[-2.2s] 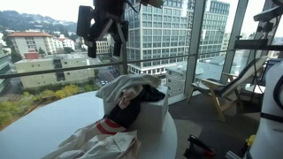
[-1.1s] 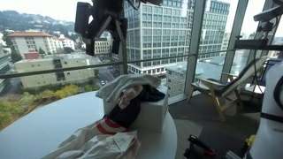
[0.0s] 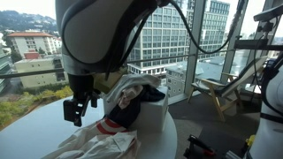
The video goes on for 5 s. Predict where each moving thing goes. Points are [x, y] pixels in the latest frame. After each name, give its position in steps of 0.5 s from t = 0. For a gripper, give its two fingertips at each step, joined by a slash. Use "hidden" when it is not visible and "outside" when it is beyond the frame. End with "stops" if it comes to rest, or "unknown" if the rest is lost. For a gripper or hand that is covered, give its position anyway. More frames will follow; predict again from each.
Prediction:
white and red plastic bag: [96, 144] [96, 144] [96, 144] [96, 144] [96, 144] [96, 144] [95, 143] [87, 140] [75, 135] [67, 133] [64, 134]
gripper: [93, 107]/[79, 124] [95, 122]/[85, 142] [98, 129]/[94, 148] [93, 131]/[93, 150] [87, 136]/[86, 150] [87, 142]/[87, 145] [87, 145]/[87, 145] [74, 125]/[74, 125] [66, 107]/[66, 107] [64, 94]/[64, 94] [62, 87]/[62, 88]

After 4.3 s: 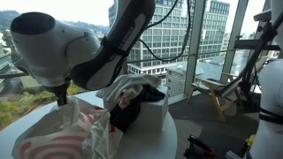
white and red plastic bag: [69, 132] [65, 133] [62, 134] [61, 135] [61, 135] [61, 135] [61, 135] [61, 135] [60, 136] [59, 135] [58, 133]
gripper: [63, 99]/[63, 100] [62, 87]/[62, 87] [63, 86]/[65, 91] [67, 86]/[68, 101] [56, 100]/[51, 119] [53, 108]/[50, 127] [52, 122]/[52, 137] [50, 131]/[50, 135] [59, 137]/[58, 138] [44, 122]/[44, 122] [48, 114]/[48, 115]

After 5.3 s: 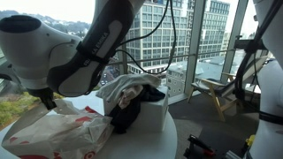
white and red plastic bag: [58, 132] [62, 132] [63, 133] [64, 133] [65, 133] [64, 133] [62, 131] [62, 131] [62, 131] [61, 132] [61, 134]
gripper: [48, 106]/[49, 107] [54, 99]/[55, 100] [57, 103]/[58, 104] [60, 105]/[61, 106] [61, 101]/[65, 106] [58, 100]/[66, 113] [44, 87]/[54, 103] [48, 80]/[55, 97] [73, 67]/[78, 84] [83, 70]/[87, 86] [99, 68]/[102, 84]

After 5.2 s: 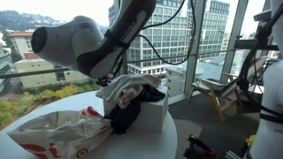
light grey cloth: [125, 85] [125, 85] [125, 87] [124, 91] [123, 92] [122, 89] [115, 78] [99, 66] [72, 78] [60, 92] [68, 106]
gripper: [106, 67]/[109, 81] [120, 64]/[122, 78] [130, 70]/[129, 83] [131, 78]/[127, 91] [130, 87]/[127, 94] [126, 82]/[126, 84] [117, 66]/[116, 68] [103, 42]/[102, 44] [79, 46]/[77, 48] [58, 74]/[55, 76] [78, 86]/[77, 88]

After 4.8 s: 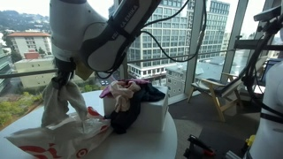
light grey cloth: [62, 102] [77, 111] [67, 115] [51, 117] [59, 127] [67, 136] [71, 136] [71, 133] stops
gripper: [67, 83]/[65, 85] [85, 93]/[84, 95] [65, 109]/[64, 112] [48, 100]/[47, 103] [62, 117]/[61, 120] [74, 136]/[74, 139] [78, 131]/[76, 141] [81, 96]/[77, 112] [105, 62]/[102, 76] [127, 67]/[123, 81] [131, 77]/[123, 91]

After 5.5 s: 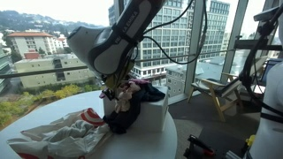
pale pink cloth: [124, 95] [125, 94] [125, 93] [119, 84] [101, 67] [74, 72] [67, 104] [70, 125] [73, 137] [73, 137] [69, 134]
gripper: [128, 87]/[119, 99] [130, 86]/[123, 98] [128, 90]/[124, 95] [119, 78]/[118, 79] [99, 52]/[98, 53] [69, 51]/[68, 52] [66, 92]/[64, 94] [65, 119]/[64, 121] [70, 133]/[69, 135] [70, 131]/[67, 138] [76, 88]/[70, 102]

